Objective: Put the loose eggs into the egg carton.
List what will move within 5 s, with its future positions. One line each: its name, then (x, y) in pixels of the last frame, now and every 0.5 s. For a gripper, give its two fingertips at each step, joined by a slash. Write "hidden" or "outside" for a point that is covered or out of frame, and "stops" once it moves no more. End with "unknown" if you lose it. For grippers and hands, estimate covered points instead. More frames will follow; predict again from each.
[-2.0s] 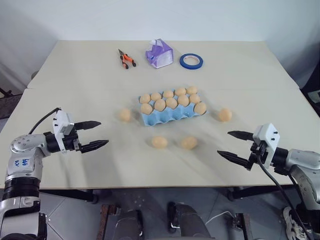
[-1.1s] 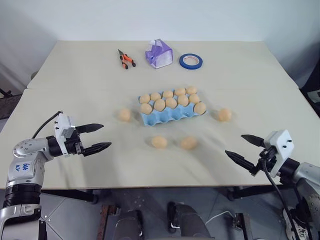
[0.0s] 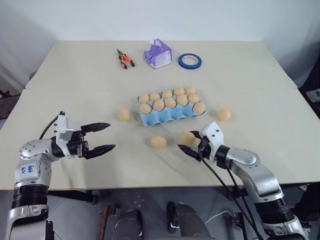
brown egg: (187, 139) (185, 120) (184, 104) (186, 109) (188, 109) (187, 109) (189, 109) (186, 109) (183, 109) hidden hidden
brown egg: (224, 115) (225, 115) (223, 113) hidden (223, 115) (223, 115) (225, 115) (225, 112) (207, 92) (167, 103) (173, 112)
left gripper: (110, 125)/(116, 145) (110, 123)/(117, 144) (110, 122)/(117, 143) (108, 121)/(115, 142) (110, 120)/(118, 140) (110, 118)/(118, 138) (110, 117)/(118, 137) (106, 119)/(115, 139) (107, 119)/(115, 139) (105, 119)/(114, 139) (101, 119)/(111, 139)
right gripper: (190, 131)/(178, 145) (190, 115)/(178, 123) (190, 101)/(179, 106) (195, 98)/(178, 111) (240, 122)/(223, 136) (254, 116)/(234, 128) (232, 106)/(214, 113) (230, 109)/(218, 113) (213, 89)/(200, 94) (173, 98)/(162, 106) (174, 99)/(160, 113)

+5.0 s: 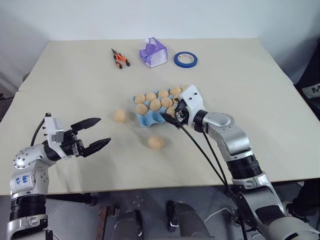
brown egg: (173, 112) (174, 113) (175, 113) (176, 113) (175, 113) (176, 113) (176, 113) (179, 113) stops
brown egg: (155, 143) (157, 143) (158, 143) (159, 143) (159, 143) (159, 143) (159, 141) (164, 123) (166, 116) stops
brown egg: (120, 116) (122, 116) (123, 116) (125, 116) (125, 115) (125, 115) (126, 115) (128, 115) stops
left gripper: (101, 119)/(111, 139) (101, 119)/(112, 137) (109, 127)/(121, 146) (122, 136)/(136, 155) (149, 131)/(162, 149) (162, 130)/(173, 148) (166, 131)/(172, 141) (169, 114)/(179, 121) (169, 106)/(182, 112) (138, 122)/(151, 140) (79, 128)/(96, 140)
right gripper: (174, 99)/(160, 113) (201, 110)/(190, 130) (213, 122)/(204, 141) (221, 125)/(213, 145) (222, 125)/(210, 143) (223, 122)/(211, 140) (224, 122)/(211, 140) (225, 123)/(212, 140) (227, 124)/(213, 140) (226, 124)/(213, 140) (223, 128)/(212, 146)

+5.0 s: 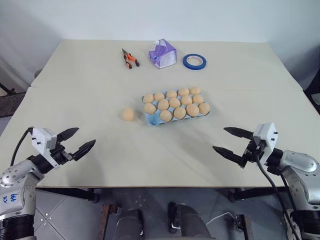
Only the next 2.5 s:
brown egg: (129, 115) (128, 115) (127, 115) (128, 112) (154, 109) (147, 116)
left gripper: (79, 128)/(96, 140) (103, 106)/(118, 120) (123, 109)/(135, 120) (126, 109)/(135, 116) (152, 106)/(161, 116) (151, 103)/(159, 120)

